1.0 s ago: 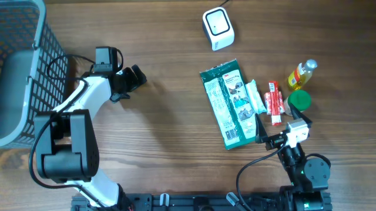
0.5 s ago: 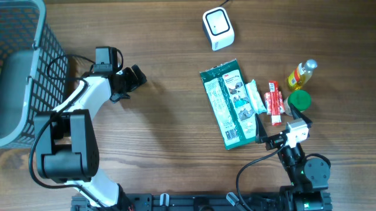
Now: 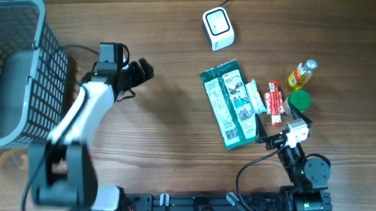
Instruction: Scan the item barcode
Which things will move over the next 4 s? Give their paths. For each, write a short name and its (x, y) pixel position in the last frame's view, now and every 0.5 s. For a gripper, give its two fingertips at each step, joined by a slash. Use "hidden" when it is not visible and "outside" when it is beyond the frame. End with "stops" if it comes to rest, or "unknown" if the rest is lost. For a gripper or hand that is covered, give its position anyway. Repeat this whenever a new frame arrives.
robot's left gripper: (129, 81)/(151, 69) (77, 71)/(111, 66) (52, 133)/(87, 126) (64, 113)/(98, 113) (83, 102)/(114, 106) (98, 108)/(125, 106) (101, 113)/(130, 110) stops

